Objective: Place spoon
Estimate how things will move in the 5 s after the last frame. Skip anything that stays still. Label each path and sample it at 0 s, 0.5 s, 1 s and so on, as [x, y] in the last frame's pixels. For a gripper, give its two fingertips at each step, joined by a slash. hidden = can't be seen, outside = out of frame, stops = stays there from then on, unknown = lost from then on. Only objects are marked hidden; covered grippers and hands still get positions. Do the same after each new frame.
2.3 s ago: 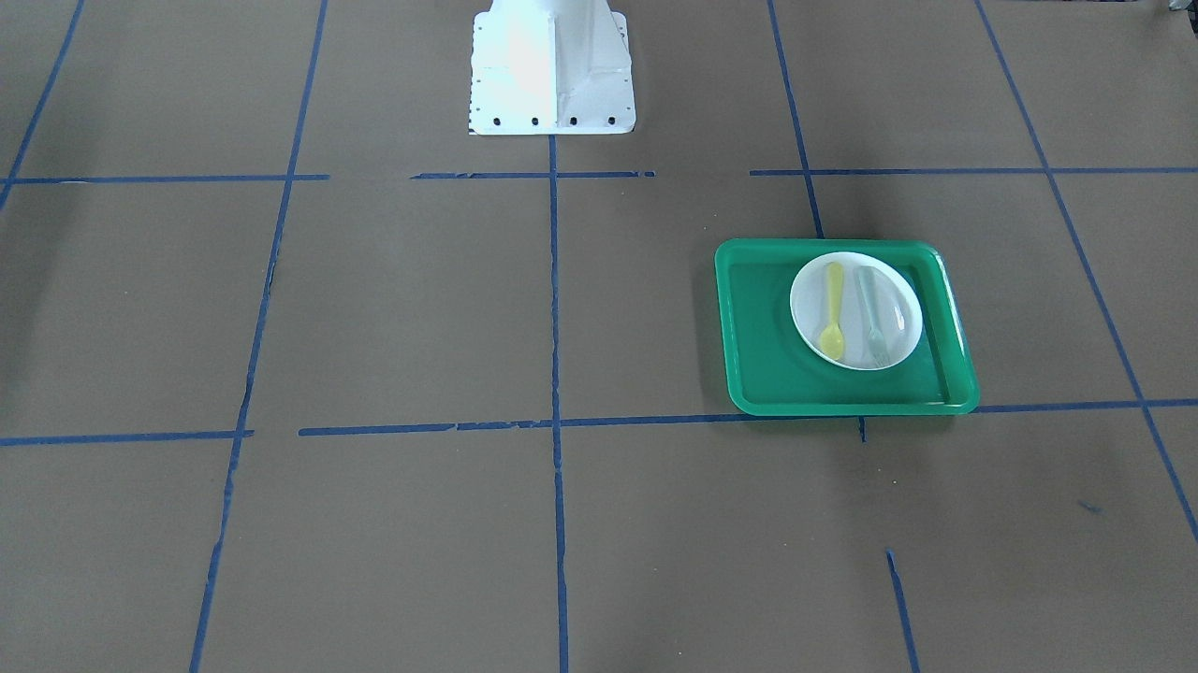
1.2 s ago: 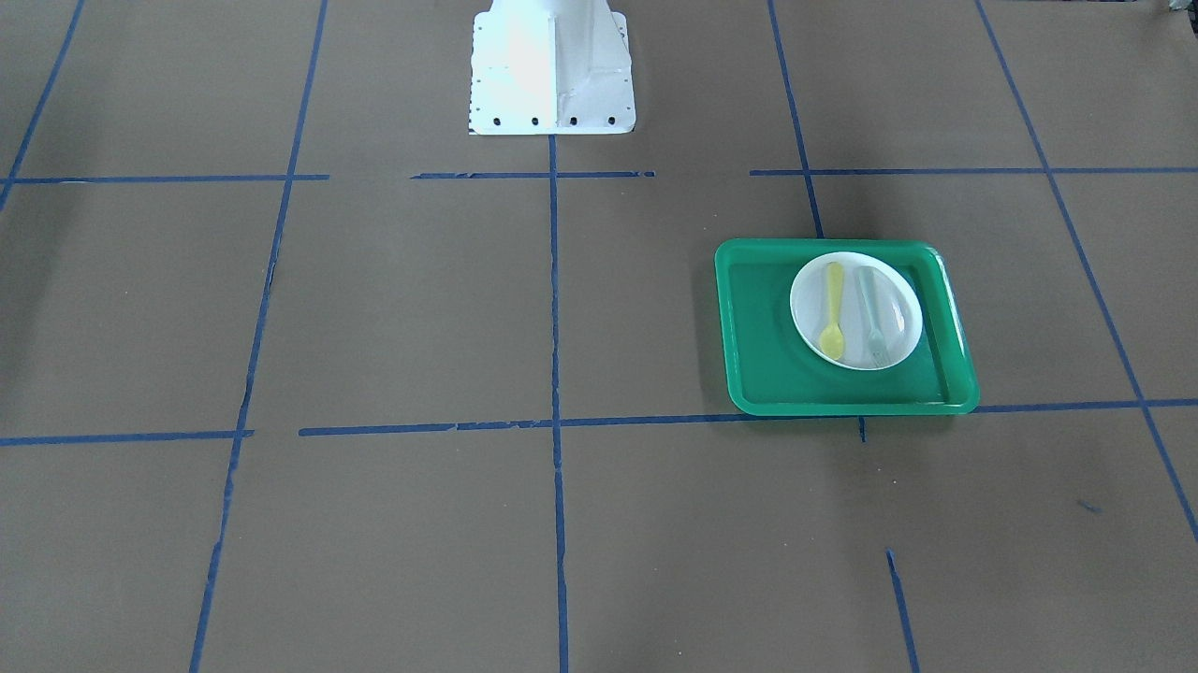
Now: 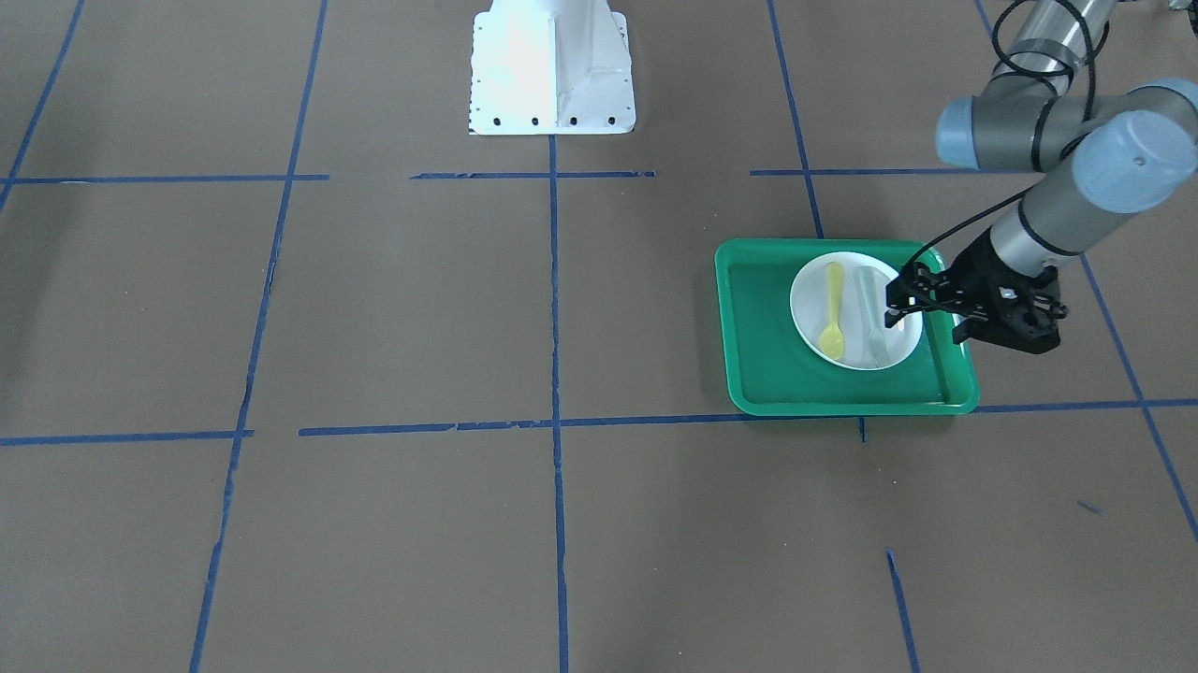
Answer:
yellow plastic spoon: [833, 312] [833, 312] [833, 312] [833, 312] [833, 312] [833, 311] [833, 307] [831, 303] [803, 312] [774, 321] [766, 325]
robot's left gripper: [957, 344]/[893, 327] [884, 340]/[830, 325] [867, 335]/[816, 321] [857, 331]/[812, 318] [848, 329]/[816, 320] [845, 328]/[819, 321] [837, 326]/[827, 323] [832, 313]/[822, 311] [790, 314]/[779, 314] [769, 332]/[760, 332] [767, 335]/[757, 335]

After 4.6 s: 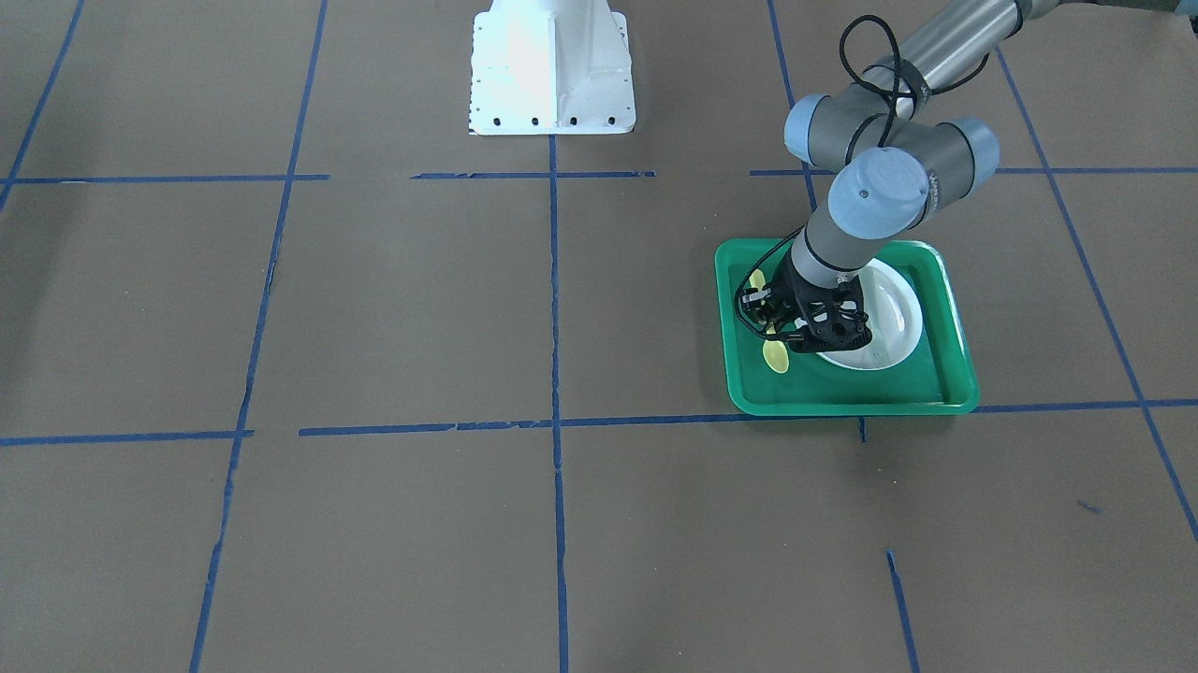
robot's left gripper: [768, 333]/[759, 334] [766, 336]/[757, 336] [767, 337]/[753, 337] [802, 350]/[776, 351] [987, 369]/[954, 369] outside outside outside outside outside outside

